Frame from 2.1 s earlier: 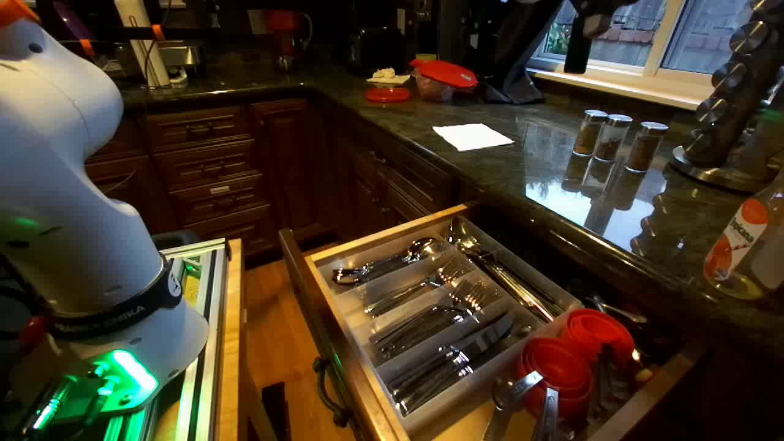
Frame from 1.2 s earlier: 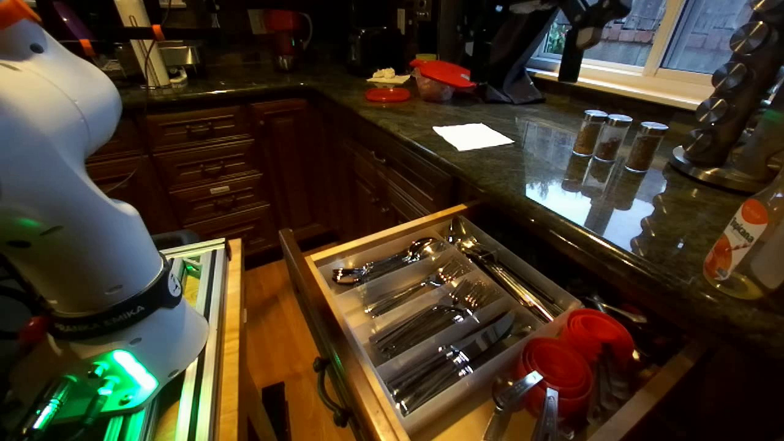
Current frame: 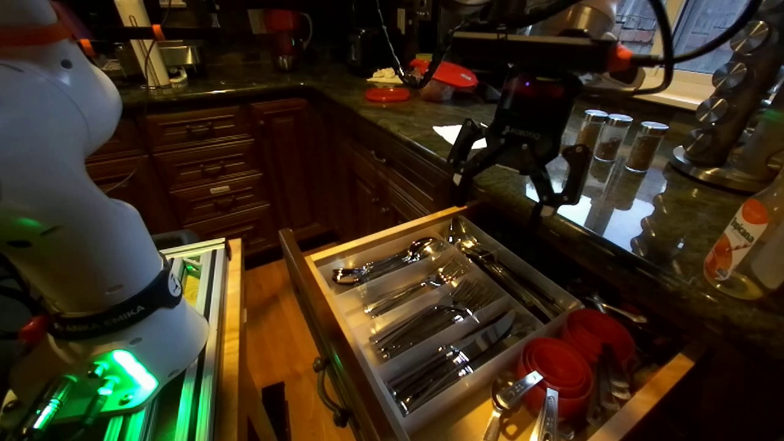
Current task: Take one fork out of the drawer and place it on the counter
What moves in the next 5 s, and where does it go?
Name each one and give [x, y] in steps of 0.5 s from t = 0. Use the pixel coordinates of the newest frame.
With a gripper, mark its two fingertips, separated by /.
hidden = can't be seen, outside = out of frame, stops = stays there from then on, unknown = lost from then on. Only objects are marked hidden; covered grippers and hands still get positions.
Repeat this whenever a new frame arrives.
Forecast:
gripper: [525, 234]/[460, 207] [452, 271]/[411, 233] [441, 296]/[415, 265] [440, 313]/[422, 290] [440, 322]/[423, 301] [439, 321]/[426, 306] [440, 318]/[430, 306] [445, 321]/[427, 302] [441, 319]/[430, 308] [437, 317]/[434, 313] [434, 310]/[431, 306]

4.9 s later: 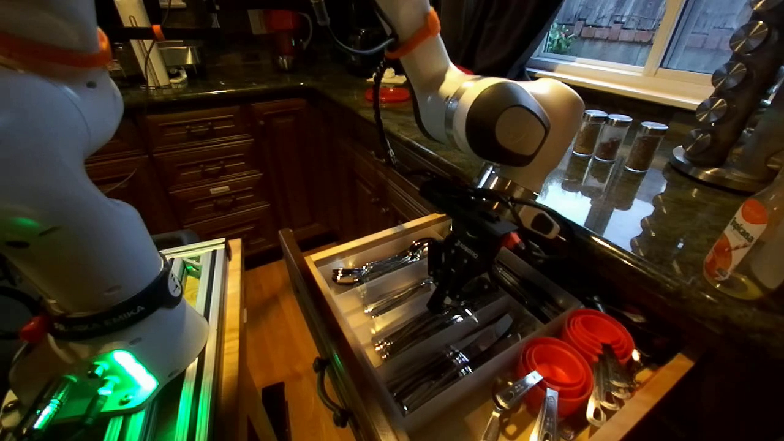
silver fork: [432, 314] [428, 298] [419, 272] [417, 211] [464, 151] [489, 144] [523, 138] [583, 144] [612, 167] [632, 179] [654, 196]
gripper: [435, 312]/[431, 308] [433, 297]/[429, 294] [421, 272]/[417, 268] [422, 210]/[418, 207] [476, 146]/[470, 144] [494, 144]/[488, 142] [530, 132]/[523, 131] [593, 143]/[586, 142] [621, 165]/[614, 163] [637, 175]/[631, 173] [657, 191]/[649, 191]

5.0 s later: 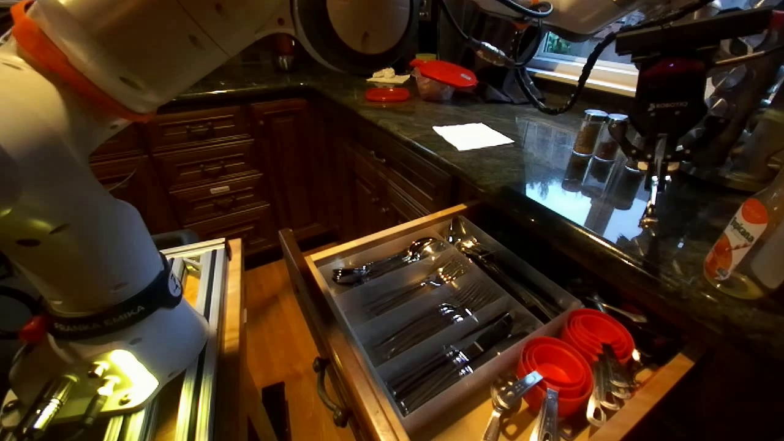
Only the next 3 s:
silver fork: [654, 196] [681, 201] [677, 213] stops
gripper: [657, 191]/[649, 191] [684, 195]/[677, 196] [676, 205]/[670, 206] [682, 203]/[663, 206] [681, 173]/[627, 179] [619, 130]/[560, 129] [649, 108]/[590, 117]

